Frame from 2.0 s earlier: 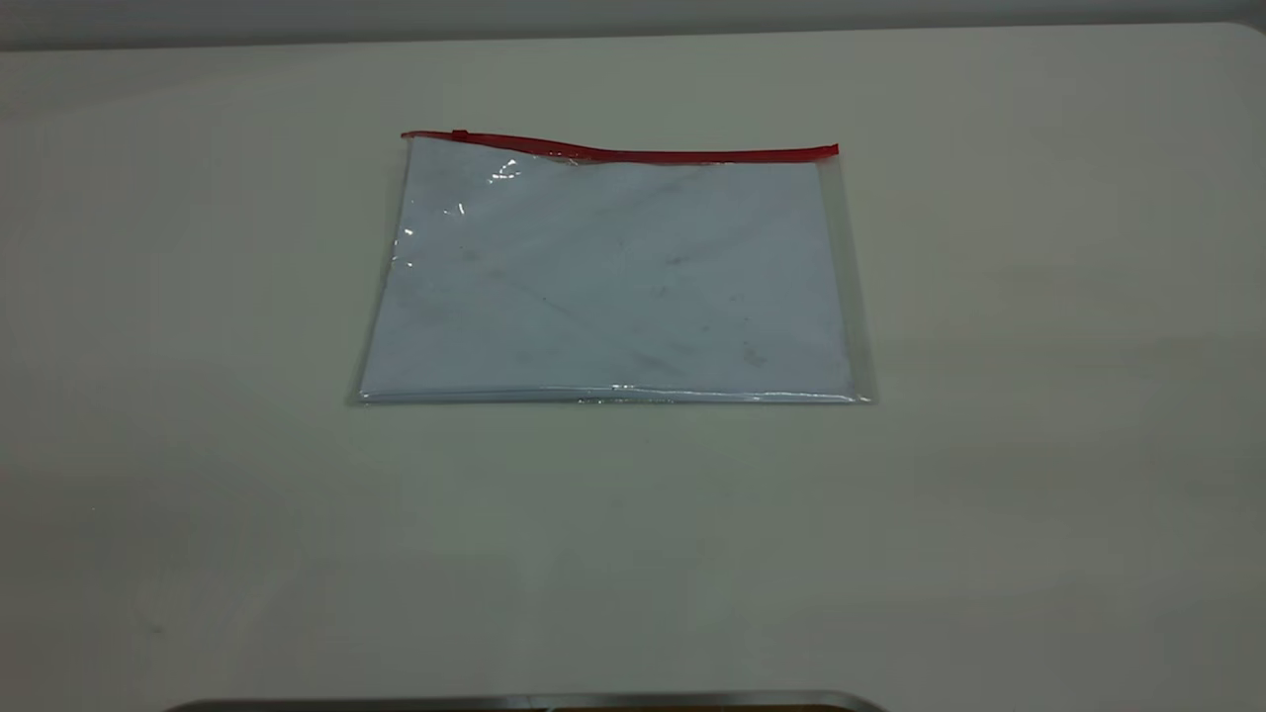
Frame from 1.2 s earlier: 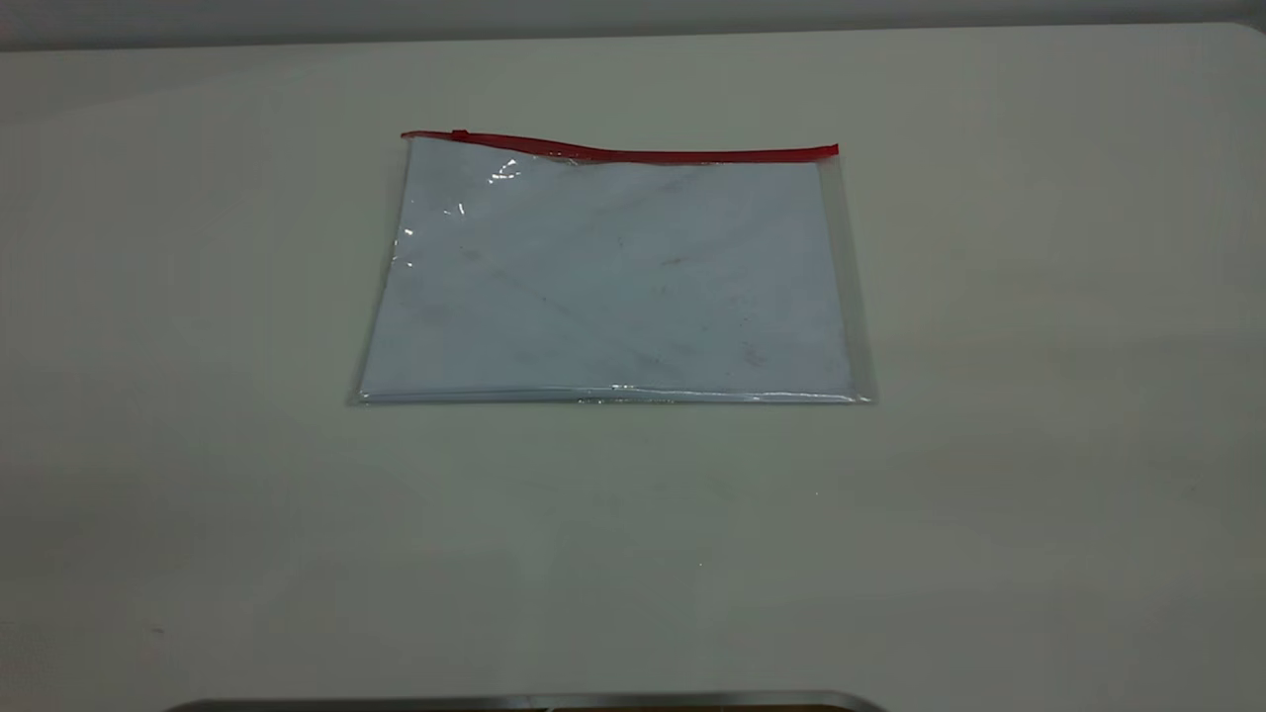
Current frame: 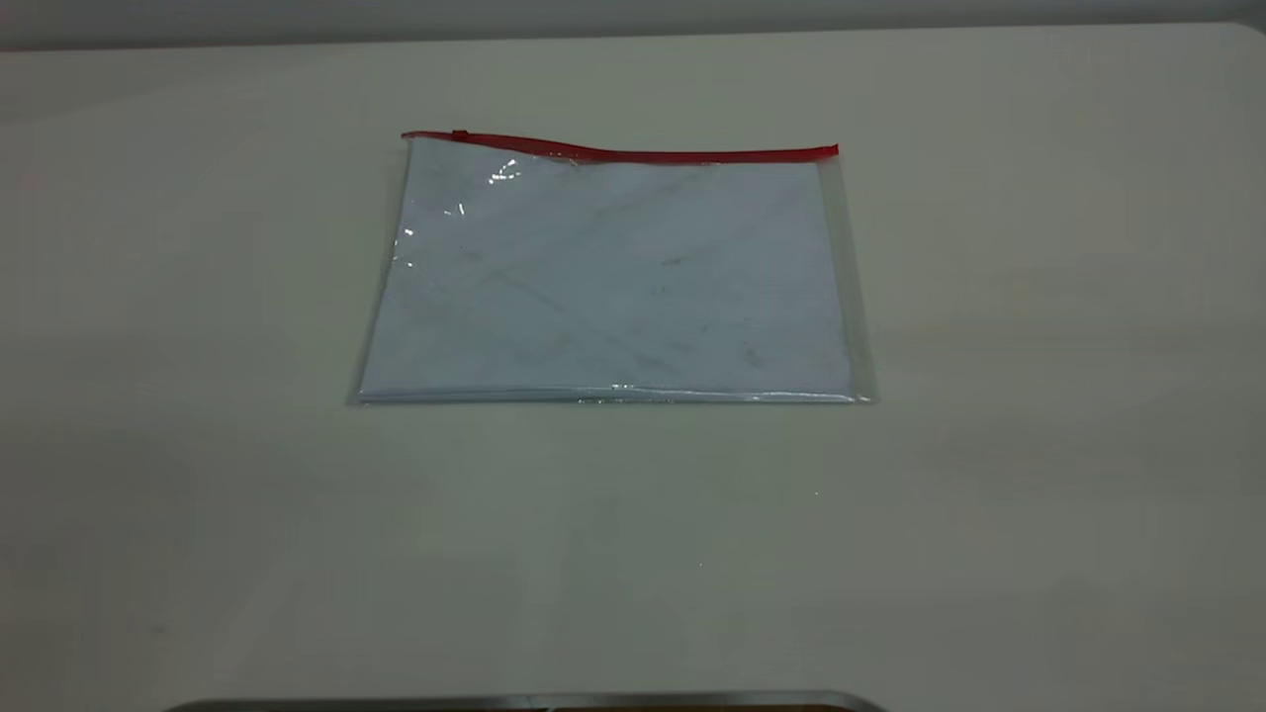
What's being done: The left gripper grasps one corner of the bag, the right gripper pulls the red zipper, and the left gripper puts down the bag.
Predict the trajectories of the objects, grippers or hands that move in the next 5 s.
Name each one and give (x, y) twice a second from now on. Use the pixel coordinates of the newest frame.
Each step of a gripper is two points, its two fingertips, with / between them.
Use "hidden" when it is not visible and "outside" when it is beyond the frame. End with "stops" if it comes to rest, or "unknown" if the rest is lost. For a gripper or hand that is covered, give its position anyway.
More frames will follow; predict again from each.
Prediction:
clear plastic bag with red zipper: (615, 275) (615, 275) (615, 275) (615, 275) (615, 275) (615, 272) (623, 309) (632, 384) stops
robot's left gripper: outside outside outside (254, 85)/(309, 73) (367, 171)/(410, 159) (435, 170)/(463, 160) (480, 124)/(482, 123) (488, 217)/(489, 217) (496, 200)/(497, 202) stops
robot's right gripper: outside outside outside outside outside/(912, 1) outside outside (588, 40)/(612, 51) (529, 108)/(552, 114) (527, 115)/(552, 121) (499, 152)/(526, 159)

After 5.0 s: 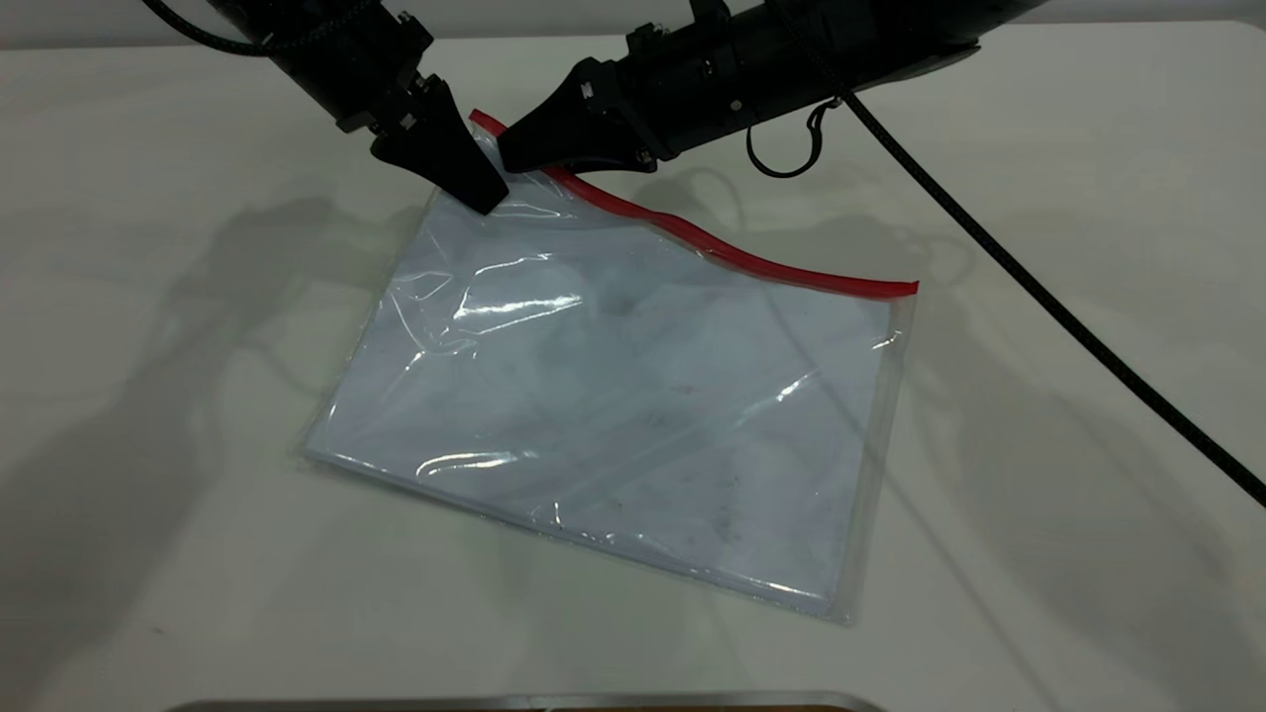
clear plastic bag with red zipper: (623, 386) (623, 391) (617, 396) (586, 350) (560, 314) (542, 285) (524, 257) (551, 314) (543, 302) (561, 335) (562, 336)
robot's left gripper: (498, 200)/(500, 202) (499, 204)/(500, 206) (493, 195)/(495, 196) (498, 126)/(499, 126) (458, 71)/(460, 71) (438, 49)/(440, 49) (430, 44)/(432, 44) (457, 122)/(459, 121) (423, 74)/(437, 60) outside outside
robot's right gripper: (502, 152)/(528, 159) (510, 166)/(521, 168) (528, 153)/(530, 154) (572, 129)/(574, 130) (685, 181)/(687, 181) (832, 269)/(833, 269) (829, 191)/(838, 188) outside outside outside outside

